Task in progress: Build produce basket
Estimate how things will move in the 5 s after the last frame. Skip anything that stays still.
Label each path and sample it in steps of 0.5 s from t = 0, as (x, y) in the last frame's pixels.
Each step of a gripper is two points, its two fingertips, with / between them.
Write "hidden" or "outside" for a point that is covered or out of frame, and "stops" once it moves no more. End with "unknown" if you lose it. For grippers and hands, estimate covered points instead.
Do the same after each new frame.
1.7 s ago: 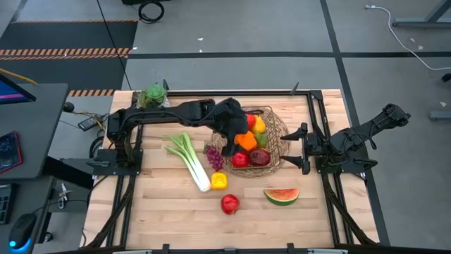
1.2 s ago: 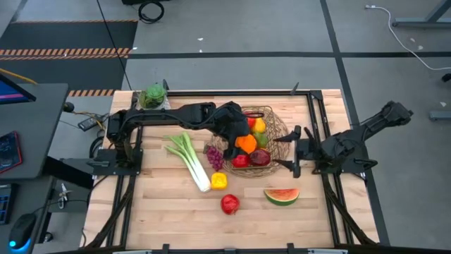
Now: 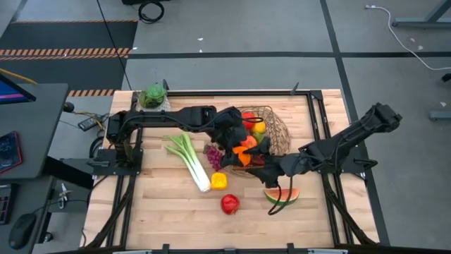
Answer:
orange bell pepper: (241, 155) (243, 155) (244, 155) (245, 155) (250, 152) (256, 149) (260, 146) (259, 142) (260, 140) (266, 143) (265, 142)
robot's left gripper: (243, 151)/(243, 166) (246, 150)/(246, 165) (248, 148)/(247, 163) (248, 147)/(248, 162) (248, 143)/(248, 160) (243, 143)/(243, 160) (232, 144)/(232, 161) (228, 138)/(229, 154) (229, 136)/(229, 153) (229, 135)/(229, 153) (224, 147)/(221, 164)
robot's right gripper: (245, 169)/(243, 152) (240, 163)/(238, 147) (240, 162)/(238, 149) (240, 162)/(238, 149) (242, 159)/(240, 146) (250, 154)/(250, 141) (259, 156)/(259, 141) (261, 147)/(263, 132) (262, 139)/(265, 129) (263, 145)/(267, 134) (267, 142)/(271, 131)

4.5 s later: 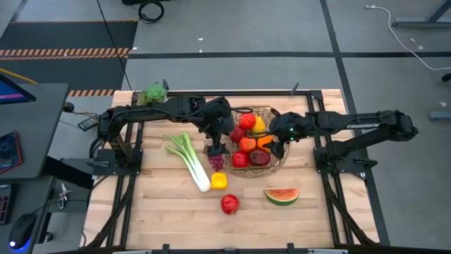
robot's left gripper: (229, 135)/(229, 153) (224, 147)/(221, 164) (217, 160)/(214, 178) (216, 168)/(215, 187) (220, 172)/(223, 191) (221, 171)/(223, 190) (220, 174)/(221, 193) (219, 174)/(219, 192) (217, 173)/(218, 188) (212, 167)/(212, 182) (220, 156)/(221, 172)
robot's right gripper: (263, 145)/(267, 134) (267, 142)/(271, 131) (272, 143)/(275, 130) (272, 143)/(276, 130) (271, 141)/(276, 128) (271, 144)/(274, 131) (270, 148)/(273, 134) (270, 148)/(273, 134) (274, 144)/(277, 131) stops

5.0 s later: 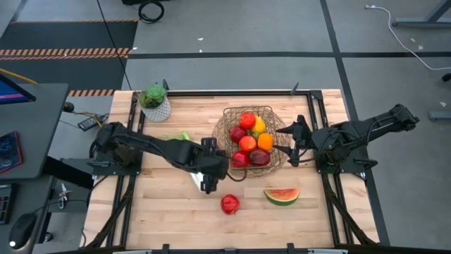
yellow bell pepper: hidden (239, 160) (241, 159) (235, 158) (231, 157) (230, 157) (230, 154) (231, 149) (231, 148) (231, 145) (231, 143)
robot's left gripper: (219, 156)/(220, 173) (238, 151)/(238, 168) (244, 152)/(244, 168) (235, 149)/(235, 166) (231, 149)/(231, 166) (231, 149)/(231, 166) (232, 145)/(231, 160) (232, 147)/(231, 147) (232, 150)/(231, 144) (232, 137)/(231, 144) (229, 123)/(231, 139)
robot's right gripper: (273, 145)/(276, 132) (272, 149)/(274, 135) (274, 156)/(275, 142) (274, 155)/(276, 141) (271, 156)/(273, 142) (271, 156)/(272, 142) (270, 156)/(272, 142) (270, 157)/(272, 142) (270, 158)/(272, 144) (271, 158)/(272, 144) (268, 150)/(271, 135)

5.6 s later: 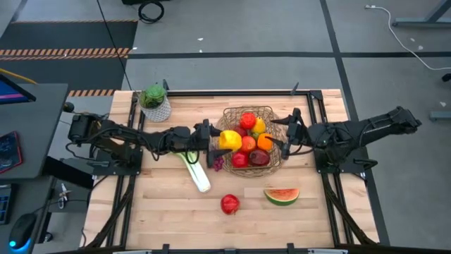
yellow bell pepper: (230, 141) (230, 149) (230, 148) (230, 148) (230, 150) (231, 149) (231, 147) (232, 144) (232, 144) (241, 144) (240, 132)
robot's left gripper: (230, 134)/(232, 149) (231, 148)/(232, 156) (232, 147)/(231, 151) (232, 147)/(231, 151) (231, 144)/(232, 160) (231, 142)/(233, 157) (232, 135)/(234, 152) (232, 137)/(233, 153) (232, 138)/(233, 154) (236, 136)/(239, 152) (240, 126)/(243, 141)
robot's right gripper: (265, 136)/(270, 121) (264, 137)/(267, 123) (264, 139)/(267, 125) (264, 140)/(267, 125) (264, 140)/(267, 126) (264, 142)/(266, 127) (258, 152)/(258, 137) (251, 156)/(251, 141) (251, 157)/(251, 140) (255, 149)/(257, 132) (260, 149)/(262, 132)

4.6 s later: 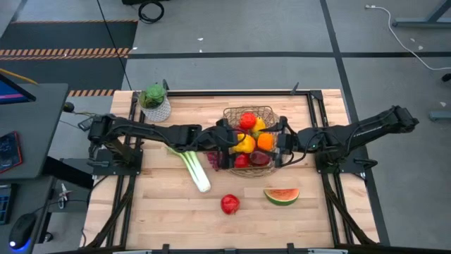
yellow bell pepper: (244, 143) (239, 128) (236, 123) stops
robot's left gripper: (241, 135)/(244, 151) (237, 121)/(241, 135) (234, 117)/(240, 130) (233, 114)/(239, 130) (231, 111)/(236, 129) (232, 137)/(236, 155) (229, 166)/(229, 186) (231, 191)/(227, 211) (238, 197)/(230, 217) (237, 201)/(226, 218) (232, 196)/(223, 213)
robot's right gripper: (256, 148)/(258, 131) (260, 150)/(262, 132) (260, 150)/(262, 133) (260, 150)/(262, 133) (261, 150)/(262, 133) (261, 150)/(262, 133) (261, 150)/(263, 132) (264, 152)/(265, 134) (265, 156)/(265, 138) stops

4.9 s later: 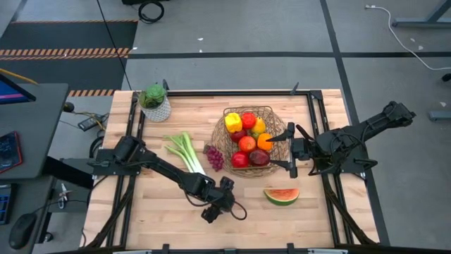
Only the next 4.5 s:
red pomegranate: hidden hidden hidden (226, 182) (230, 173) (234, 169) (236, 169) (234, 155) (229, 133) (225, 115)
robot's left gripper: (232, 197)/(223, 214) (231, 195)/(222, 211) (232, 189)/(223, 204) (239, 174)/(231, 188) (245, 170)/(236, 176) (250, 173)/(240, 174) (251, 175)/(241, 172) (253, 148)/(250, 160) (241, 123)/(247, 138) (224, 98)/(235, 114)

